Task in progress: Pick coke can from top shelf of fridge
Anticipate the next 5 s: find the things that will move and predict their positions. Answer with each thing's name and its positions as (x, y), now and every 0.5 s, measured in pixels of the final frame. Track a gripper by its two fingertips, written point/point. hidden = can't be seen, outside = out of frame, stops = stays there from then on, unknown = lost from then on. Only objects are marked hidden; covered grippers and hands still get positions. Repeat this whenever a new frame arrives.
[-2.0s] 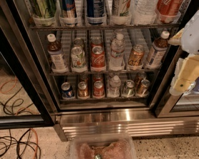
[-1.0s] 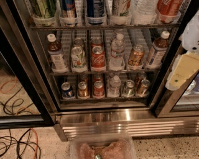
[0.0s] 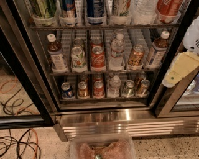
robot gripper: (166, 84)/(190, 41) (159, 74)/(190, 41) (155, 69)/(189, 40) (152, 66)/(187, 39) (146, 58)/(183, 36) (140, 51)/(179, 34) (138, 47)/(177, 32) (139, 34)/(177, 25) (146, 23)/(180, 17) (154, 17)/(184, 13) (161, 13)/(187, 9)

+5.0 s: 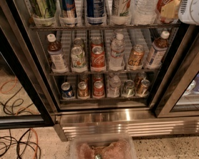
red coke can: (169, 6) (169, 6) (169, 6) (169, 6) (169, 6) (168, 6) (167, 5) (167, 5) (167, 4) (167, 2) (167, 2)
robot gripper: (161, 13)/(187, 9) (160, 13)/(185, 9) (159, 15)/(183, 11) (157, 13)/(181, 9) (155, 10)/(178, 6) (156, 10)/(176, 7) (156, 7)/(176, 5) (157, 6)/(176, 4) (157, 5)/(176, 3) (157, 3)/(176, 2) (157, 2)/(176, 1)

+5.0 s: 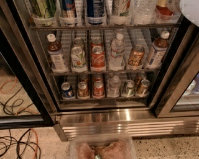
red coke can: (167, 2) (168, 2) (169, 2) (171, 2) (173, 1) (175, 0) (176, 0) (182, 5) (184, 12) (181, 16) (178, 25)
red coke can: hidden hidden hidden (164, 1) (164, 1) (164, 1) (164, 1) (165, 2) (170, 6) stops
robot gripper: (157, 2)/(176, 1) (157, 3)/(177, 1) (159, 2)/(178, 1) (161, 1)/(180, 0) outside outside outside (172, 5)/(192, 3) (170, 11)/(192, 9) (168, 15)/(190, 12) (165, 25)/(187, 21)

